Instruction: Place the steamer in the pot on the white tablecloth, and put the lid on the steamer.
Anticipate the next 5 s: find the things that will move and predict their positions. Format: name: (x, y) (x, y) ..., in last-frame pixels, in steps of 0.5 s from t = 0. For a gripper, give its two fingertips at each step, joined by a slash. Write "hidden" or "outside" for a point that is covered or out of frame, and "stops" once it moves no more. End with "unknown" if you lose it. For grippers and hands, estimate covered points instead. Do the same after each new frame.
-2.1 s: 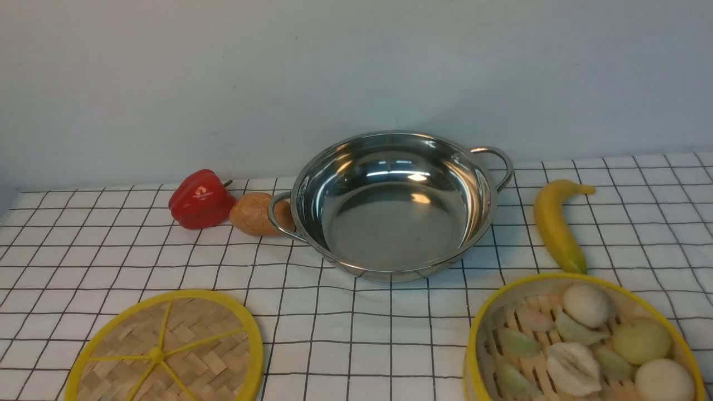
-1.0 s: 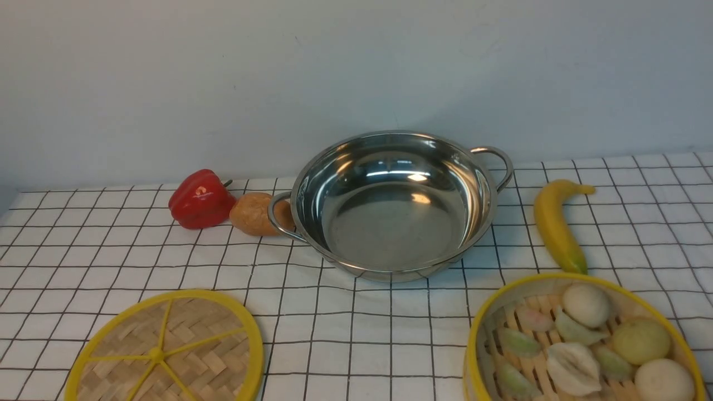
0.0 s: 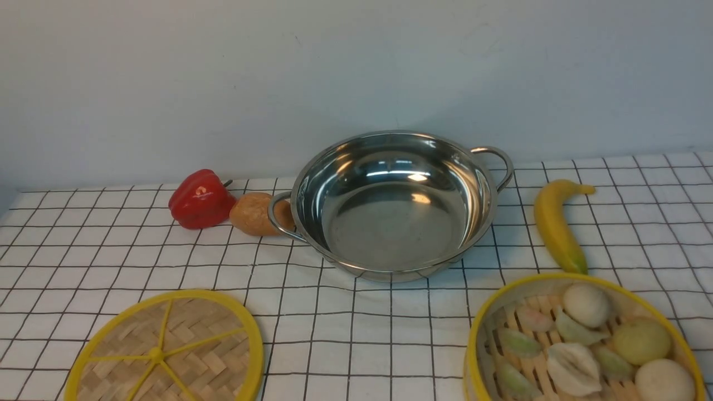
bamboo steamer with dumplings: (585, 360) (585, 360) (585, 360) (585, 360) (585, 360) (585, 360) (585, 360) (585, 360) (585, 360) (580, 346) (557, 310)
robot's right gripper: outside outside (661, 333)/(678, 326) (646, 336)/(664, 327) outside outside outside outside outside outside outside

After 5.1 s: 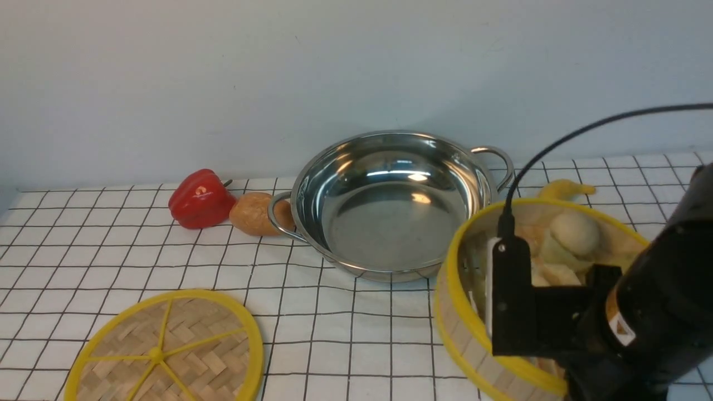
bamboo steamer with dumplings: (553, 303) (518, 188) (436, 134) (400, 164) (395, 190) (395, 203) stops
robot's right gripper: outside/(584, 393) (525, 259)/(527, 249) (425, 202)/(427, 194) (402, 213)/(403, 205) (405, 244)/(406, 237) (409, 249)/(409, 232) (409, 254)/(409, 220) (396, 259)/(400, 225) (371, 232)/(385, 200) outside outside

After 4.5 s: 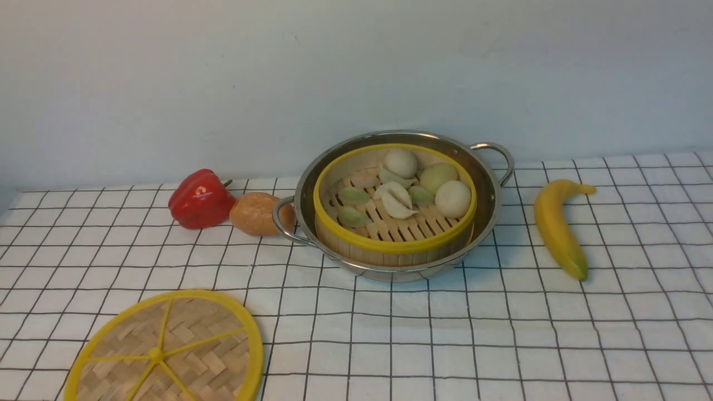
robot's left gripper: outside outside outside outside outside outside outside (10, 362)/(34, 353) (40, 370)/(71, 374) (137, 338)/(160, 344) (149, 344)/(175, 349)

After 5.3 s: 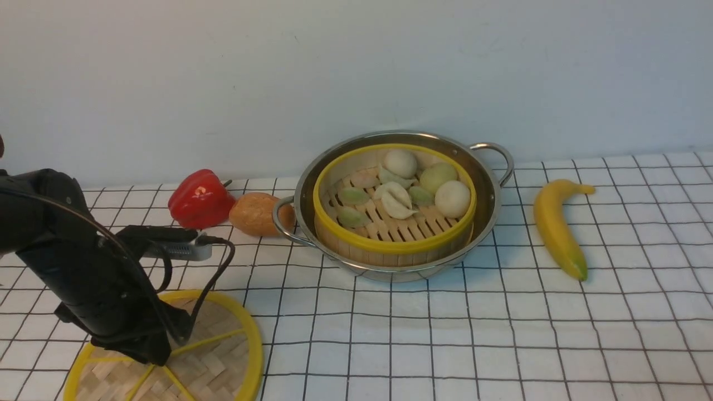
yellow-rimmed woven lid: (163, 362) (208, 229) (352, 146) (378, 153) (390, 161) (384, 170) (389, 175) (393, 173) (394, 178) (396, 189) (397, 186)
robot's left gripper: (154, 355)/(164, 357) (179, 209)/(189, 212) (339, 121)/(342, 131) (366, 130)/(368, 140) (381, 127)/(384, 137) (372, 148)/(374, 158) (380, 156)/(382, 165) (385, 145)/(387, 155) (393, 146)/(394, 156) (400, 153)/(404, 174) (396, 126)/(410, 162)

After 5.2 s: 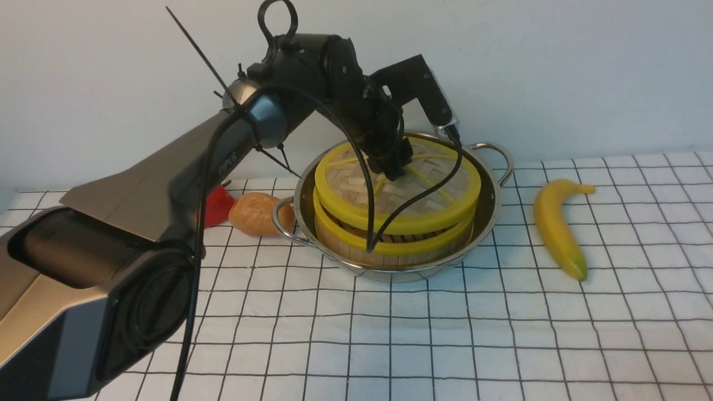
bamboo steamer with dumplings: (396, 205) (396, 205) (396, 205) (396, 210) (398, 218) stops
yellow-rimmed woven lid: (398, 184) (395, 189) (396, 194) (396, 197) (398, 204) stops
robot's left gripper: (388, 129)/(403, 163) (387, 148)/(400, 175) (394, 161)/(404, 187) (394, 168)/(404, 193) (396, 176)/(402, 190) (397, 176)/(400, 185) (391, 158)/(399, 180) (391, 151)/(402, 176) (390, 168)/(400, 191) (395, 173)/(399, 182) (401, 175)/(404, 183)

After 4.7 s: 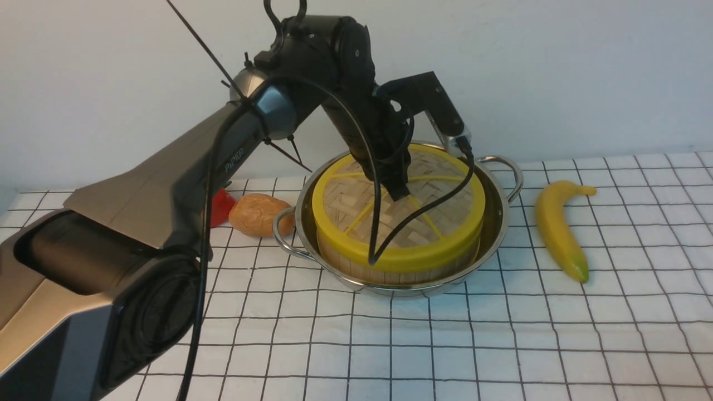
robot's left gripper: (395, 174)/(399, 182) (404, 175)/(407, 185) (400, 167)/(405, 182) (401, 170)/(404, 180) (392, 171)/(398, 185) (386, 169)/(393, 184) (381, 166)/(382, 169) (379, 169)/(381, 174) (390, 127)/(404, 152) (391, 137)/(407, 161) (388, 142)/(404, 165)

